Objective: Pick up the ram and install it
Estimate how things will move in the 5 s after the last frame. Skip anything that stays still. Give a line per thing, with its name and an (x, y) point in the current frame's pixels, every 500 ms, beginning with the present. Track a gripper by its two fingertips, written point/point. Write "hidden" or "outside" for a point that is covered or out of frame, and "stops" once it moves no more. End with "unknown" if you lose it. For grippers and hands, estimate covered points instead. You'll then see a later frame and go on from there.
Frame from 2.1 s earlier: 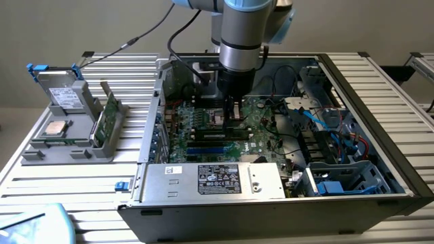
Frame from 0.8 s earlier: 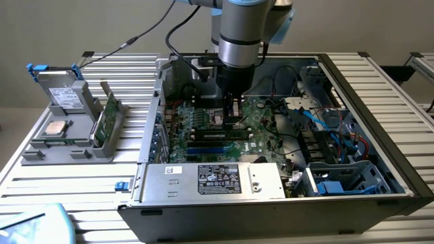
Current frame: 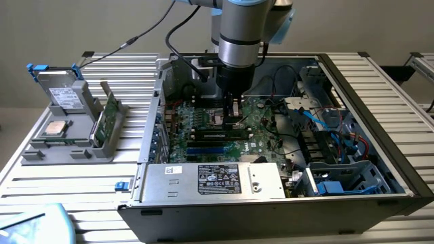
gripper: (227, 126)/(227, 127) (227, 126)/(227, 127) (227, 126)/(227, 127) (233, 126)/(233, 126) (236, 126)/(236, 126) (236, 127)/(236, 127) (235, 128)/(236, 129) (235, 130)/(235, 130) (235, 129)/(235, 129) (235, 127)/(235, 127) (232, 127)/(232, 127)

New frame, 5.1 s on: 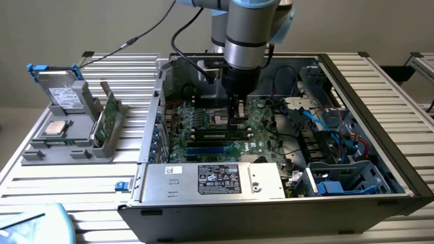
gripper: (231, 127)/(231, 127) (227, 127)/(227, 128) (223, 128)/(223, 128) (222, 128)/(222, 128) (222, 129)/(222, 129) (221, 130)/(221, 130) (221, 130)/(221, 130) (222, 127)/(222, 127) stops

